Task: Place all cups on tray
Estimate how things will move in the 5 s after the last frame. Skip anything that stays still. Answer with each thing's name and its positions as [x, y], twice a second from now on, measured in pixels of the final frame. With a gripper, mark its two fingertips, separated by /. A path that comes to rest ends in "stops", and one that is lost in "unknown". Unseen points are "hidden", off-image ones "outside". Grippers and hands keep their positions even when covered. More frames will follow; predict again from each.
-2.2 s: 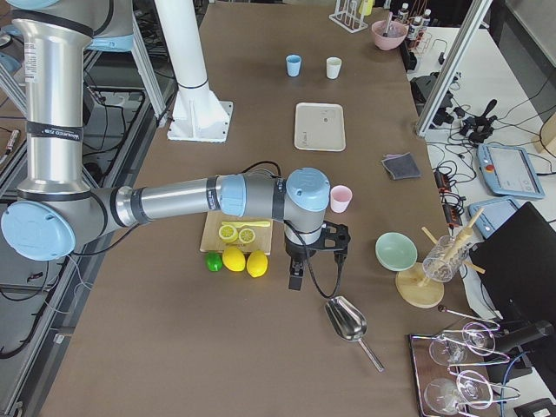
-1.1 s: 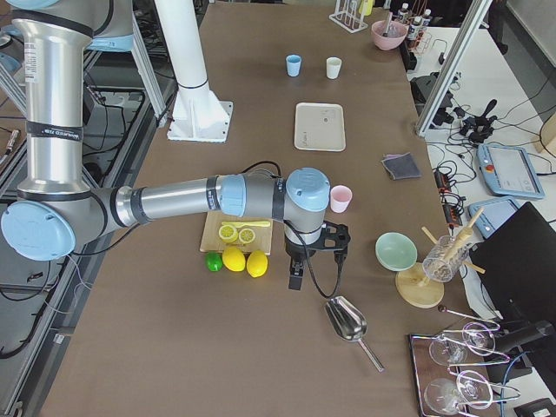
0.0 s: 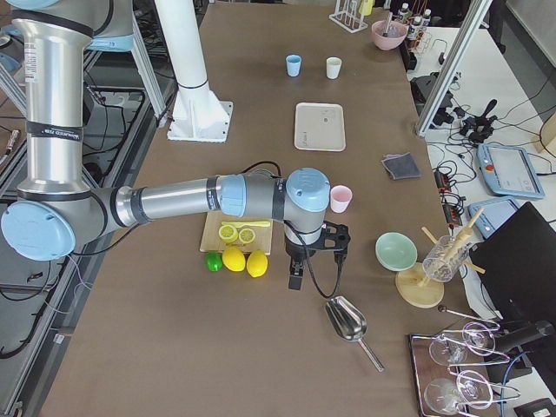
green cup: hidden [291, 202] [291, 202] [291, 202] [291, 202] [291, 202] [291, 202] [291, 202] [291, 200] [295, 187] [306, 167]
robot's left gripper: outside outside outside/[324, 8] [328, 9]/[326, 17] [328, 13]/[326, 20] [325, 19]/[325, 26] [318, 30]/[319, 37] [313, 38]/[314, 45] [311, 40]/[312, 47] [306, 44]/[306, 51] [299, 47]/[298, 55]
robot's right gripper: [300, 254]/[295, 285] [310, 238]/[309, 269] [314, 218]/[315, 246] [313, 192]/[316, 218] [304, 191]/[305, 214] [295, 192]/[295, 213] [291, 196]/[291, 217] [289, 199]/[289, 219] [288, 206]/[288, 210] [294, 192]/[294, 193] [305, 174]/[305, 175]

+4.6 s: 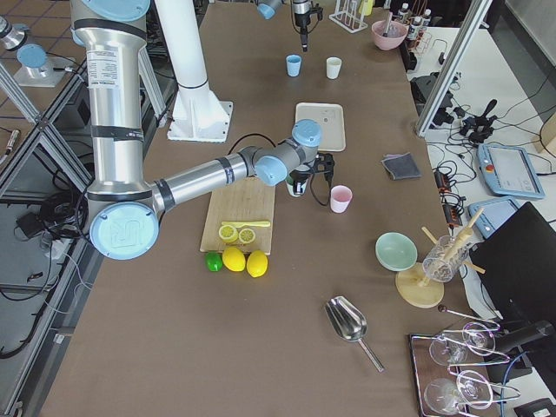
green cup: [296, 184] [308, 164] [314, 149] [314, 140] [309, 134] [308, 130] [312, 128] stops
blue cup: [294, 65] [294, 65] [294, 65] [297, 64] [303, 63] [308, 66] [312, 71] [311, 82] [310, 94] [310, 103] [310, 106]
robot's left gripper: [305, 44]/[305, 51] [298, 48]/[297, 56] [293, 52]/[292, 59] [292, 59]/[291, 61] [298, 58]/[298, 58] [310, 59]/[310, 60] [313, 65]/[313, 66] [310, 77]/[310, 77] [309, 90]/[309, 91] [309, 98]/[309, 98] [309, 98]/[309, 99]
robot's right gripper: [296, 190]/[296, 190] [307, 171]/[307, 172] [315, 151]/[315, 152] [316, 139]/[316, 139] [308, 135]/[308, 135] [310, 133]/[310, 134] [313, 130]/[313, 131] [314, 128]/[314, 134] [334, 114]/[331, 132] [352, 143]/[350, 163] [355, 177]/[355, 198]

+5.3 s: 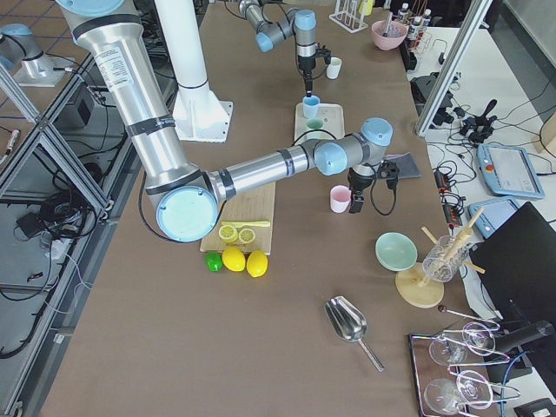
pink cup: [341, 199] [341, 199] [341, 199] [340, 198] [342, 188] [347, 166] [348, 144] [347, 129] [343, 126] [339, 124] [334, 129]
cream white cup: [334, 68] [334, 68] [334, 68] [334, 68] [334, 68] [334, 68] [334, 68] [335, 68] [339, 68] [341, 70] [337, 81]
robot's left gripper: [308, 90]/[309, 96] [312, 71]/[313, 81] [317, 58]/[317, 67] [326, 34]/[325, 44] [333, 23]/[330, 33] [337, 29]/[334, 38] [336, 46]/[333, 54] [332, 56]/[330, 64] [334, 63]/[334, 64] [342, 66]/[342, 66] [336, 82]/[336, 82]
robot's right gripper: [351, 190]/[352, 211] [345, 192]/[345, 212] [343, 199]/[344, 219] [341, 204]/[341, 214] [341, 197]/[341, 198] [350, 170]/[350, 170] [351, 147]/[351, 148] [348, 132]/[348, 132] [346, 127]/[346, 128] [338, 130]/[338, 130] [335, 133]/[335, 134]

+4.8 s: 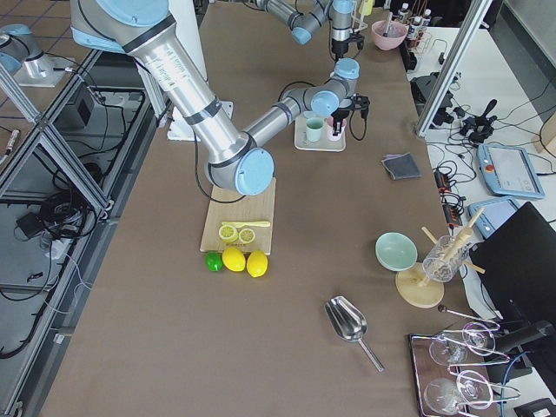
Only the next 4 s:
cream white cup: [337, 81] hidden [327, 105] stops
robot's left gripper: [338, 78]/[338, 78] [331, 88]/[331, 89] [326, 95]/[326, 95] [326, 98]/[326, 98] [333, 87]/[333, 95] [352, 48]/[351, 58] [351, 17]/[350, 27] outside outside
robot's right gripper: [335, 134]/[335, 135] [336, 132]/[336, 132] [335, 130]/[335, 133] [349, 112]/[347, 128] [362, 135]/[364, 155] [363, 165]/[366, 187] [356, 206]/[358, 229] [341, 232]/[342, 260] [322, 256]/[325, 286]

